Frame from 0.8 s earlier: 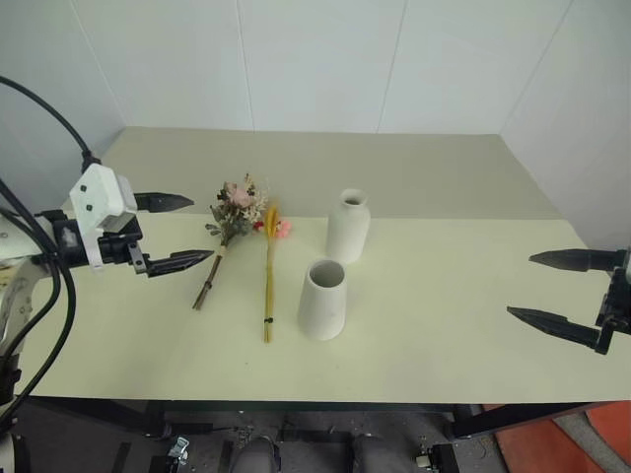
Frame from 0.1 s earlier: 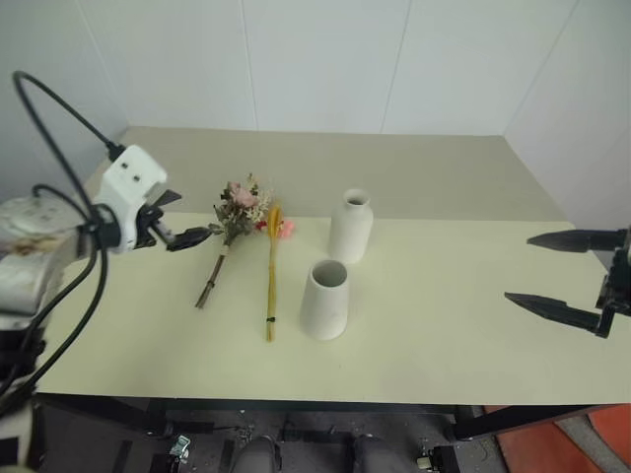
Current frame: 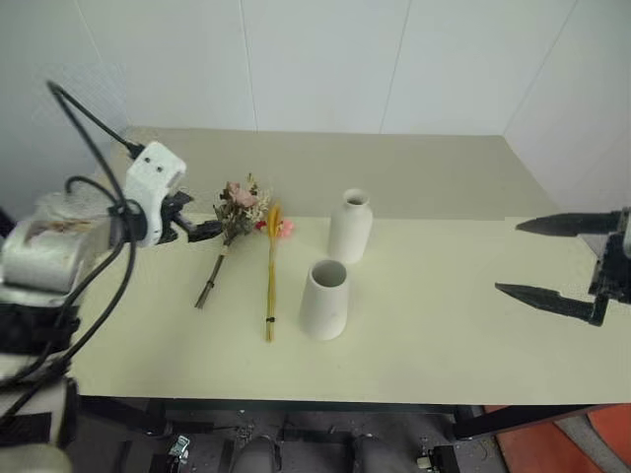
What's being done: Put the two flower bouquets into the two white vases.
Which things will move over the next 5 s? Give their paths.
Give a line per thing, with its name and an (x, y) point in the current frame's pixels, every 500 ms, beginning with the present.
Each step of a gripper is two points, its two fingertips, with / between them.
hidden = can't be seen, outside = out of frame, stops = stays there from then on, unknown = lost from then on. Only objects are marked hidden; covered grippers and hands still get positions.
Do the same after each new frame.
pink rose bouquet: (233, 226) (233, 226) (238, 224) (236, 131) (256, 53) (303, 49) (325, 61) (332, 72) (340, 82) (361, 99) (365, 116)
left gripper: (194, 199)/(225, 228) (205, 246)/(235, 254) (218, 244)/(231, 248) (243, 163)/(251, 163) (281, 86)/(288, 83) (325, 79)/(332, 76) (344, 103)/(351, 100) (349, 118)/(365, 117) (355, 124)/(395, 133) (356, 145)/(383, 170) (322, 140)/(344, 173)
right gripper: (515, 228)/(495, 285) (483, 216)/(465, 276) (481, 217)/(462, 277) (488, 218)/(464, 277) (503, 223)/(473, 281) (518, 224)/(482, 282) (526, 220)/(488, 278) (533, 219)/(493, 277) (539, 219)/(497, 275) (534, 221)/(493, 275) (534, 224)/(494, 276)

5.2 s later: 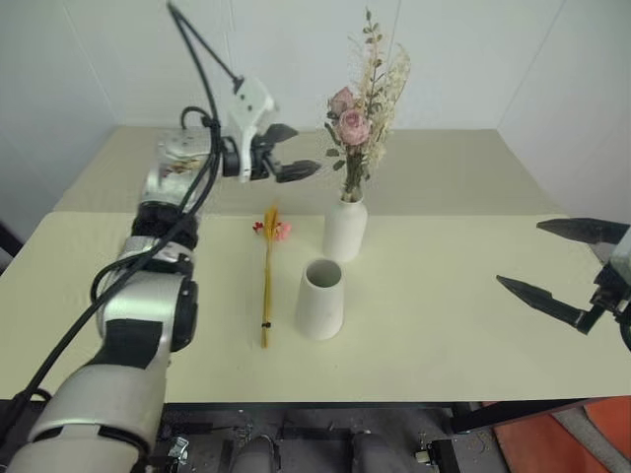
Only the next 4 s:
yellow wheat bouquet with pink flowers: (275, 260) (275, 260) (275, 260) (291, 254) (294, 175) (304, 84) (326, 143) (348, 203) (388, 225)
left gripper: (299, 132)/(321, 166) (252, 200)/(284, 215) (258, 262)/(290, 275) (275, 262)/(287, 268) (291, 189)/(298, 192) (313, 98)/(319, 100) (324, 149)/(331, 161) (335, 201)/(343, 223) (292, 202)/(297, 245)
right gripper: (536, 225)/(496, 276) (523, 215)/(486, 265) (511, 214)/(479, 264) (521, 217)/(488, 268) (531, 233)/(498, 284) (540, 258)/(507, 309) (545, 264)/(510, 315) (550, 269)/(514, 320) (552, 270)/(516, 320)

